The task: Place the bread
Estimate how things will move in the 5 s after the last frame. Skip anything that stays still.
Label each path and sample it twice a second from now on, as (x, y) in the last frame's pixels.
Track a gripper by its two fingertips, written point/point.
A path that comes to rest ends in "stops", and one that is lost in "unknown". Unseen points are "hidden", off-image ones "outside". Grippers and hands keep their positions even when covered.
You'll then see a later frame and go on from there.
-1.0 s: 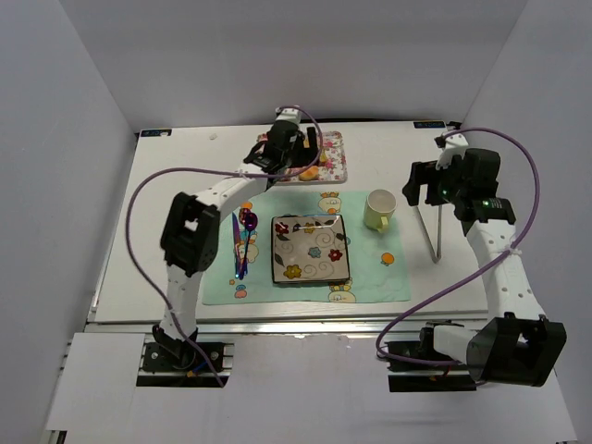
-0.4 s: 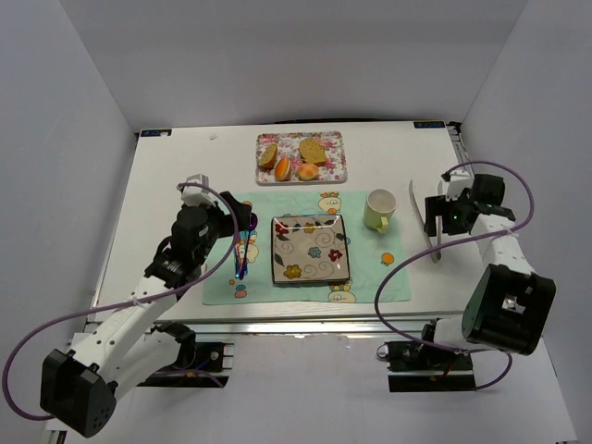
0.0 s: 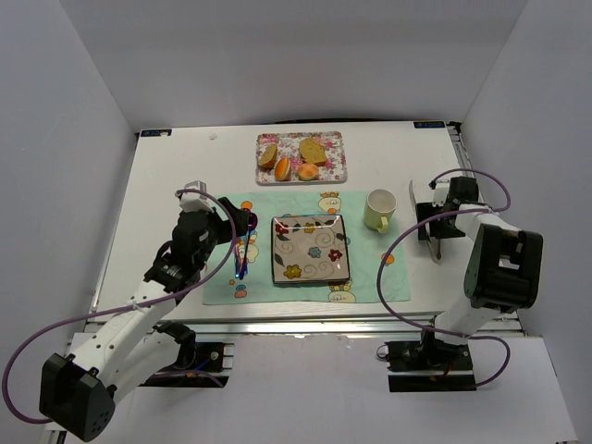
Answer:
metal tongs: (429, 219) (427, 210) (379, 154) (342, 149) (317, 164) (312, 177) (307, 185) (318, 194) (351, 251) (349, 265) (352, 275)
orange oval bread roll: (282, 168) (282, 168) (282, 168) (282, 168) (282, 168) (282, 168) (282, 168) (287, 181) (305, 244) (311, 249) (312, 248)
robot's left gripper: (221, 218)/(246, 212) (221, 218)/(246, 212) (219, 216)/(243, 209) (212, 216)/(236, 208) (210, 217)/(234, 207) (210, 217)/(234, 206) (209, 218)/(233, 207) (210, 216)/(233, 206) (214, 213)/(237, 204) (216, 213)/(239, 203) (220, 212)/(243, 203)
robot's right gripper: (420, 238)/(445, 236) (427, 226)/(429, 225) (391, 150)/(399, 144) (334, 165)/(341, 158) (315, 173)/(325, 173) (309, 181)/(320, 183) (304, 189)/(313, 192) (315, 189)/(322, 189) (360, 268)/(363, 261) (361, 266)/(368, 249) (360, 236)/(365, 226)

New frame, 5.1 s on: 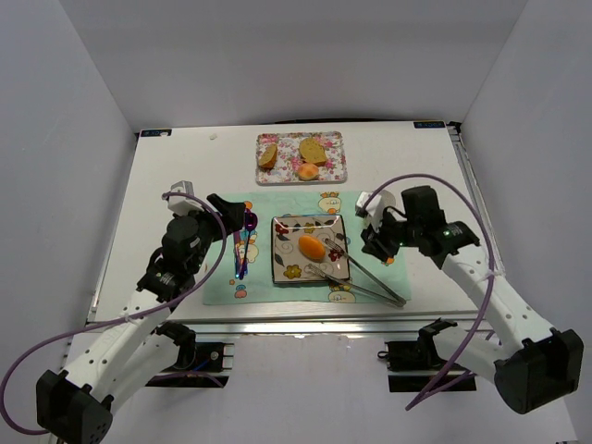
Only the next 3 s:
metal tongs: (353, 277) (355, 275) (359, 272) (400, 197) (422, 217) (420, 227) (420, 227)
orange oval bread roll: (312, 248) (311, 250) (308, 256) (323, 265) stops
robot's left gripper: (220, 211)/(243, 203) (222, 212)/(244, 204) (223, 213)/(243, 205) (232, 215)/(253, 209) (260, 228)/(282, 226) (289, 240)/(311, 247) (304, 241)/(325, 254)
robot's right gripper: (362, 249)/(368, 237) (361, 270)/(367, 261) (362, 265)/(362, 265) (423, 183)/(423, 183) (429, 221)/(433, 221) (422, 205)/(449, 203) (419, 182)/(447, 178)

